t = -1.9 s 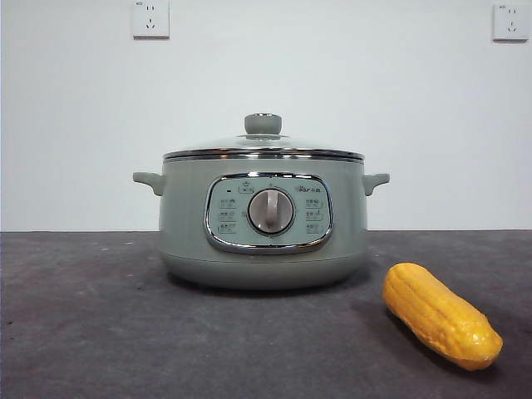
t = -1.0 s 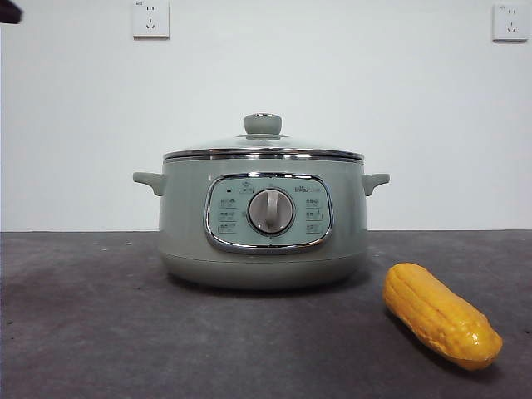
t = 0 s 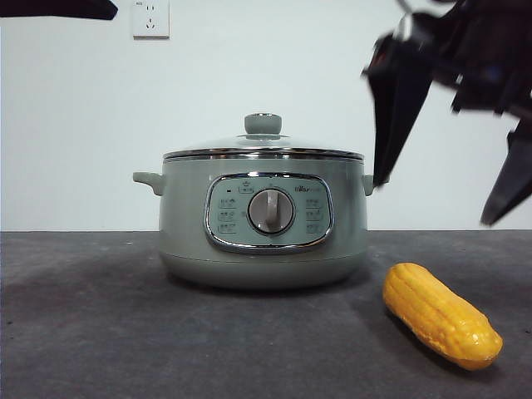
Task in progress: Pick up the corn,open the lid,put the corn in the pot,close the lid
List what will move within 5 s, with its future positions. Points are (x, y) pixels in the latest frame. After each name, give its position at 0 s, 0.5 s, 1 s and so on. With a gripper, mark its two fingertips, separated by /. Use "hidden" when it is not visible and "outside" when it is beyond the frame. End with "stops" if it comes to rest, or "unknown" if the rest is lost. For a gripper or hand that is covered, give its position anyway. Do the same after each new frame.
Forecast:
yellow corn cob: (441, 316) (444, 316) (455, 310) (474, 117) (499, 49) (505, 51) (499, 51) (466, 43) (366, 75) (288, 135) hidden
glass pot lid with knob: (263, 145) (263, 145) (263, 145) (263, 145) (263, 145) (263, 145) (263, 145) (245, 117) (165, 60) (86, 39) (78, 39)
left gripper: (112, 19)/(117, 10) (113, 61)/(119, 53) (122, 77)/(129, 68) (167, 84)/(181, 74) (217, 107)/(264, 89) (243, 129)/(294, 118) (246, 131)/(287, 125) (232, 100)/(263, 97) (153, 39)/(185, 35) (78, 20)/(110, 16) (68, 19)/(100, 15)
right gripper: (377, 186)/(485, 224) (380, 297)/(481, 298) (401, 313)/(458, 299) (422, 133)/(481, 118) (450, 68)/(510, 52) (458, 71)/(517, 54) (448, 70)/(508, 54) (416, 58)/(474, 45) (330, 80)/(377, 74) (263, 157)/(297, 154) (258, 206)/(293, 205)

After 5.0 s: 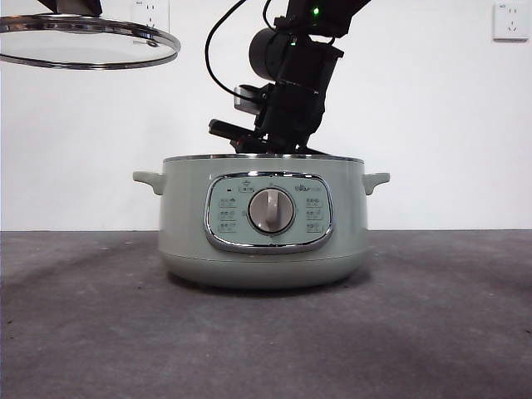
glass pot lid with knob: (78, 39) (79, 40) (139, 51) (240, 125) (254, 139) (263, 145) stops
left gripper: (68, 19)/(100, 15) (69, 19)/(101, 15) (127, 26)/(162, 23) (227, 104)/(261, 102) (243, 124)/(275, 121) (250, 131)/(282, 130) (238, 81)/(284, 64) outside outside outside outside
right gripper: (258, 207)/(293, 205) (242, 189)/(307, 192) (307, 0)/(373, 7) (493, 10)/(529, 4) (487, 101)/(530, 104) (426, 81)/(436, 85) stops

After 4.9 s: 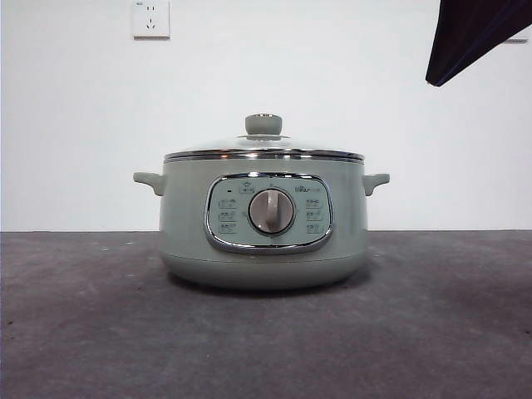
right gripper: (427, 81)/(438, 86) (432, 82)/(442, 87) (438, 83)/(449, 88) outside outside outside outside outside outside outside outside

